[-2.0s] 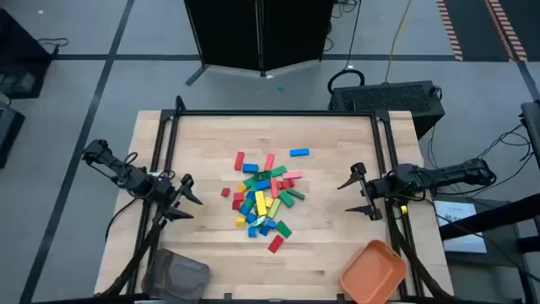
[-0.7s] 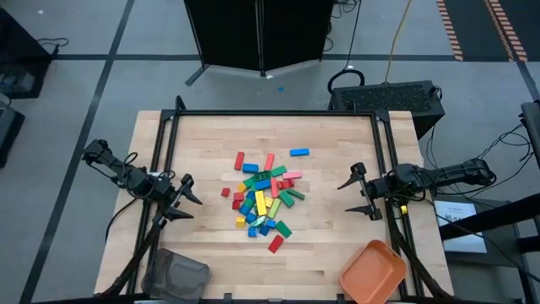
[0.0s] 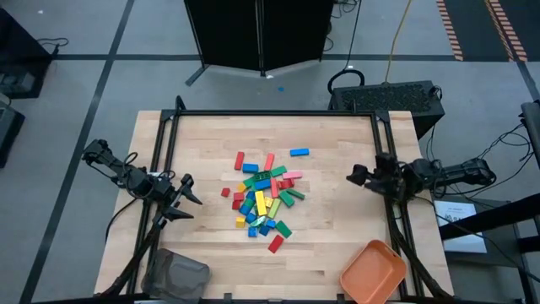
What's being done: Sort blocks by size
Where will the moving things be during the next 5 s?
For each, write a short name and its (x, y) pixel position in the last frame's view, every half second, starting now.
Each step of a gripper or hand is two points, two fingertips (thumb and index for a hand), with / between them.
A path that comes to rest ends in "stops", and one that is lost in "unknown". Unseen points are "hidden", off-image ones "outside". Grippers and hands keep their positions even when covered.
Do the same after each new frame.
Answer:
small red cube: (225, 193) (225, 193) (225, 193) (225, 193) (225, 193) (225, 193) (225, 193) (225, 193) (225, 193) (221, 193) (199, 231)
robot's left gripper: (202, 206)/(193, 219) (177, 168)/(168, 181) (170, 138)/(163, 147) (211, 161)/(217, 175) (226, 181)/(227, 194) (228, 178)/(228, 190) (227, 184)/(226, 195) (229, 187)/(228, 198) (228, 191)/(228, 197) (226, 190)/(226, 196) (202, 234)/(201, 240)
robot's right gripper: (364, 183)/(347, 177) (352, 156)/(344, 153) (351, 157)/(343, 155) (342, 164)/(340, 159) (339, 167)/(339, 160) stops

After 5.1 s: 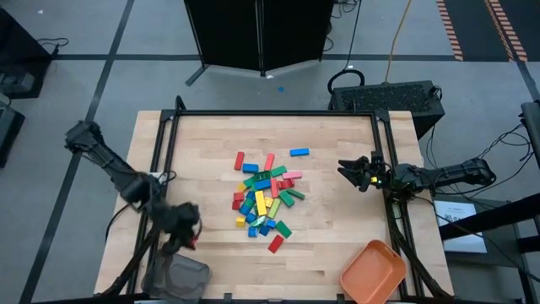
small red cube: (193, 241) (179, 274) (179, 280) (180, 285) stops
small red cube: (236, 204) (236, 204) (236, 204) (236, 204) (236, 205) (236, 206) (236, 207) (228, 215) (219, 223) (211, 231) (201, 252)
robot's left gripper: (195, 243)/(193, 250) (182, 277)/(179, 285) (184, 266)/(183, 284) (213, 185)/(221, 201) (231, 186)/(237, 204) (238, 196)/(242, 214) (238, 194)/(241, 211) (236, 196)/(238, 206) (234, 201)/(236, 208) (215, 234)/(214, 242) (181, 277)/(179, 286)

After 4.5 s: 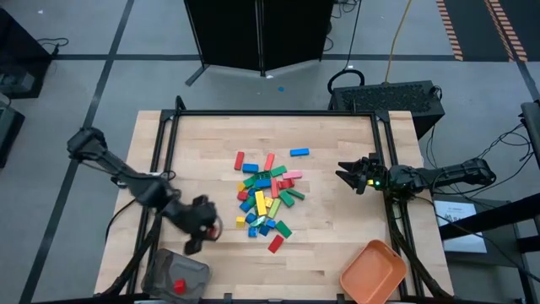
small red cube: (211, 231) (201, 252) (192, 272) stops
small red cube: (243, 196) (243, 196) (243, 196) (243, 196) (243, 196) (243, 197) (242, 197) (235, 199) (194, 241) (190, 259) (186, 278)
robot's left gripper: (215, 234)/(214, 242) (181, 277)/(179, 286) (182, 272)/(180, 289) (224, 186)/(229, 202) (239, 182)/(240, 197) (244, 188)/(244, 202) (244, 195)/(243, 202) (240, 194)/(240, 200) (197, 243)/(195, 250) (182, 276)/(178, 288) (189, 256)/(188, 277)

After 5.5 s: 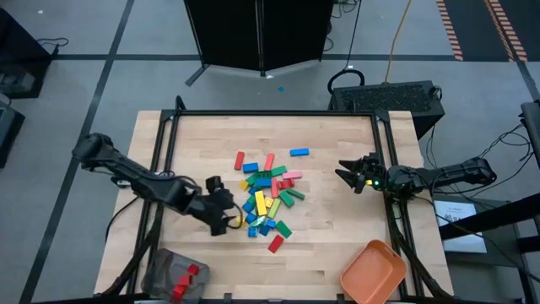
small yellow cube: (240, 222) (240, 222) (240, 222) (239, 221) (232, 226) (187, 271) (174, 279) (166, 280) stops
robot's left gripper: (234, 196)/(236, 217) (234, 211)/(246, 224) (234, 212)/(248, 223) (235, 217)/(240, 221) (231, 226)/(235, 231) (184, 276)/(184, 283) (176, 271)/(176, 290) (206, 198)/(217, 211) (232, 171)/(245, 183) (234, 177)/(246, 189) (238, 173)/(249, 184)

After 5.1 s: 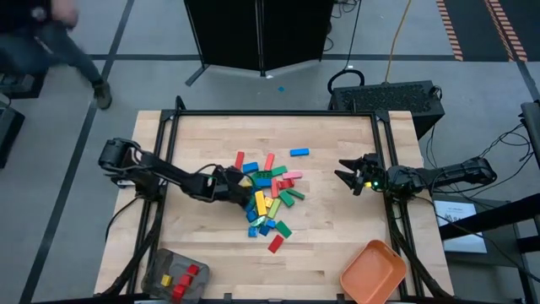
small yellow cube: (246, 184) (247, 186) (249, 184) (250, 185) (229, 211) (202, 242) (175, 274) stops
passerby's hand: (59, 20)/(69, 26) (19, 123)/(31, 127) (7, 257)/(16, 256) outside outside outside outside outside outside outside outside
robot's left gripper: (241, 175)/(252, 187) (244, 180)/(253, 190) (250, 186)/(251, 187) (252, 189)/(252, 189) (239, 211)/(239, 211) (200, 258)/(200, 258) (169, 278)/(169, 278) (168, 278)/(165, 284) (187, 262)/(185, 271) (214, 154)/(223, 158) (234, 151)/(243, 153)

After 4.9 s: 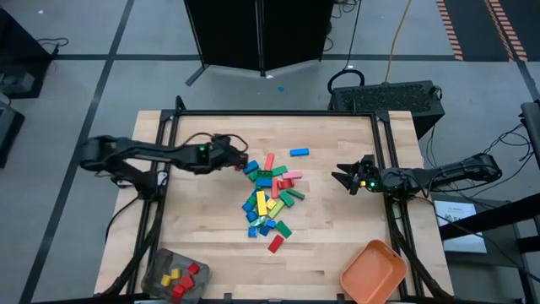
long red block: (239, 160) hidden hidden (256, 156) (277, 152) (286, 150) (291, 148) (295, 146) stops
robot's left gripper: (232, 150)/(242, 152) (238, 158)/(247, 160) (238, 163)/(242, 164) (254, 154)/(257, 156) (281, 146)/(283, 149) (294, 141)/(295, 145) (297, 140)/(298, 144) (298, 140)/(299, 144) stops
robot's right gripper: (332, 173)/(336, 166) (332, 173)/(336, 166) (332, 173)/(336, 166) (333, 171)/(335, 163) (334, 159)/(339, 148) (318, 161)/(323, 147) (308, 161)/(311, 146) (293, 163)/(297, 146) (293, 156)/(297, 140) (289, 157)/(292, 144) (289, 153)/(290, 148)

